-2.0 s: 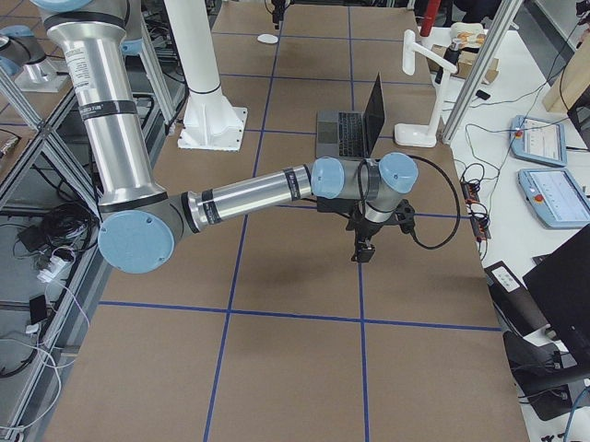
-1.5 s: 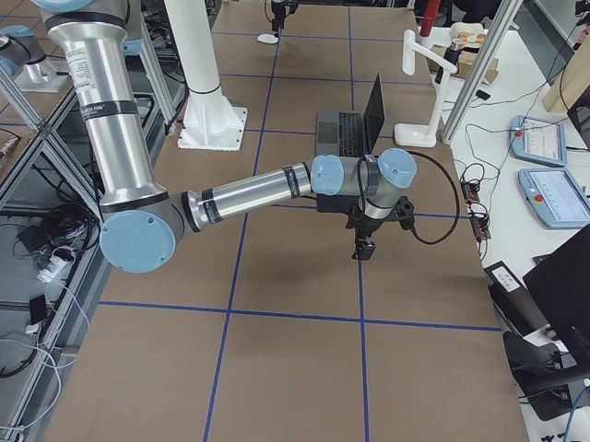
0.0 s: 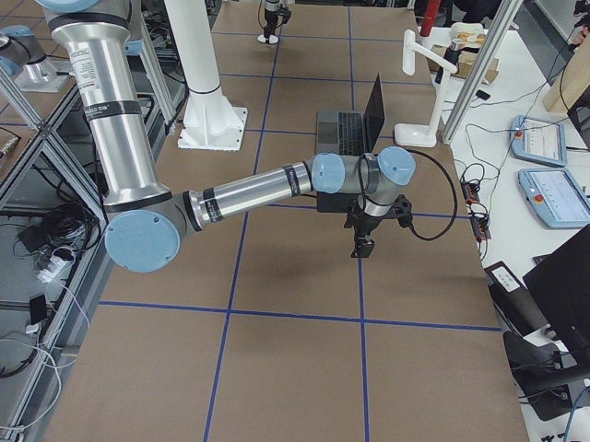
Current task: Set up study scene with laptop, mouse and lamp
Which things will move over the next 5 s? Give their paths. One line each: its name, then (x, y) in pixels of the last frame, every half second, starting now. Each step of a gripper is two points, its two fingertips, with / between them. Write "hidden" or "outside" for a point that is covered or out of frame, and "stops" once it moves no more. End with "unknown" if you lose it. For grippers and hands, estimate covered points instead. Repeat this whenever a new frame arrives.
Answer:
white computer mouse: (267, 39) (267, 39) (267, 39) (271, 45) (278, 57) (285, 68) (295, 88) (307, 114) (319, 140) (326, 152) (332, 162)
robot's left gripper: (268, 32)/(263, 40) (267, 33)/(263, 40) (266, 35)/(263, 40) (267, 39)/(263, 43) (272, 51)/(268, 54) (284, 65)/(280, 69) (295, 78)/(292, 84) (307, 101)/(306, 108) (320, 132)/(321, 140) (330, 152)/(331, 161) (334, 158)/(335, 168)

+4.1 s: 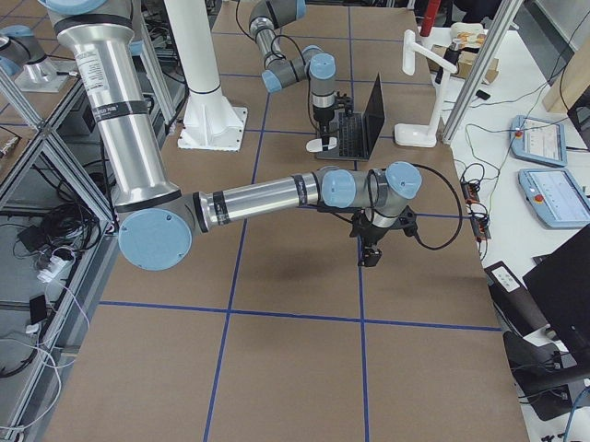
white computer mouse: (321, 145) (327, 154) (333, 163) (335, 167) (336, 169) hidden hidden hidden hidden hidden hidden
robot's left gripper: (321, 136)/(322, 145) (331, 153)/(332, 162) (334, 159)/(335, 168) (337, 162)/(338, 172) (338, 164)/(339, 173) (337, 164)/(338, 174) (337, 162)/(338, 175) (340, 149)/(341, 163) (338, 113)/(337, 125) (341, 59)/(336, 68) (343, 10)/(337, 18)

